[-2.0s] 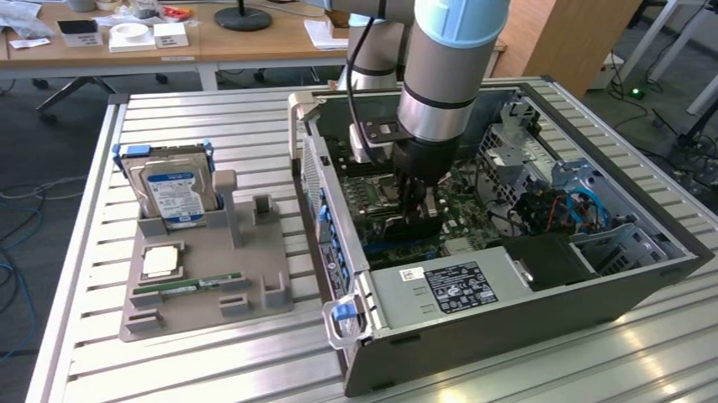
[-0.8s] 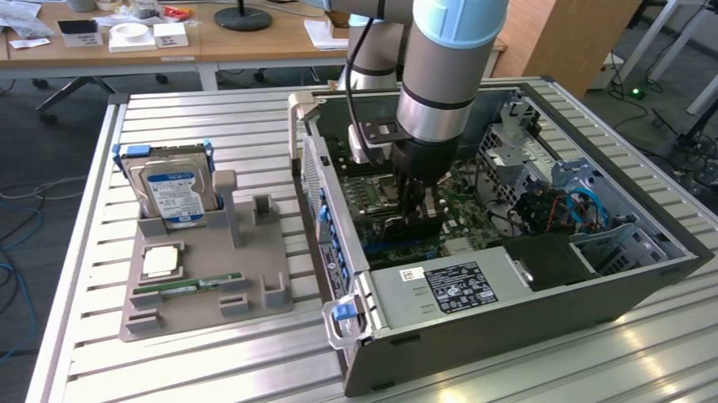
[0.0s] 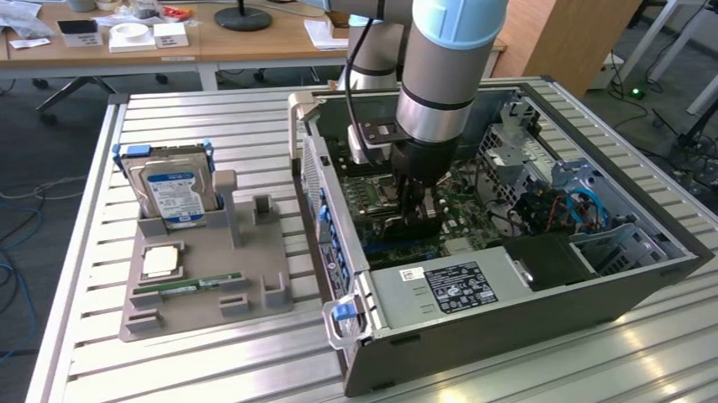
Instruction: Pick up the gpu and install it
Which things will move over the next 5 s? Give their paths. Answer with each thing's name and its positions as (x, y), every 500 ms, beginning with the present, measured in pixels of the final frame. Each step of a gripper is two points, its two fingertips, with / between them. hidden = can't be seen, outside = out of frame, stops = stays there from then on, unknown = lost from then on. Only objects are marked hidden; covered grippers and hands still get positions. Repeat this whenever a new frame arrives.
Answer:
gripper: (401, 220)/(404, 229) (401, 220)/(404, 229) (401, 220)/(404, 229) (401, 220)/(404, 229) (401, 221)/(404, 230) (401, 221)/(404, 230) (400, 220)/(404, 231) (399, 214)/(406, 235) (399, 212)/(407, 235) (401, 206)/(409, 228) (403, 197)/(412, 219)

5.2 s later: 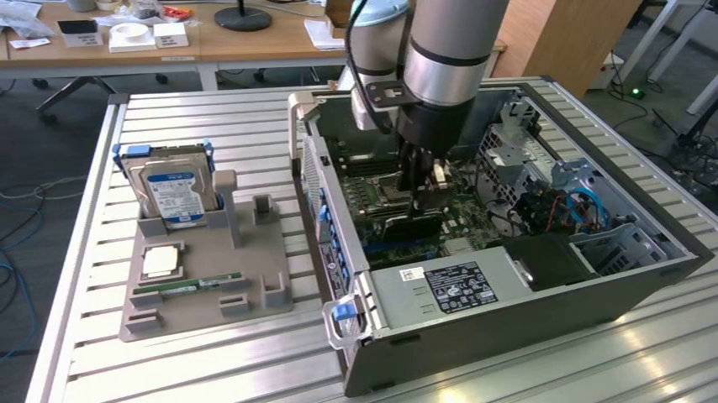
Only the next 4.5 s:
gripper: (404, 193)/(413, 216) (407, 185)/(415, 209) (409, 178)/(418, 201) (409, 175)/(418, 198) (409, 175)/(419, 198) (409, 175)/(418, 198) (410, 176)/(418, 197) (411, 182)/(416, 193) (414, 187)/(414, 187) (414, 187)/(414, 187)

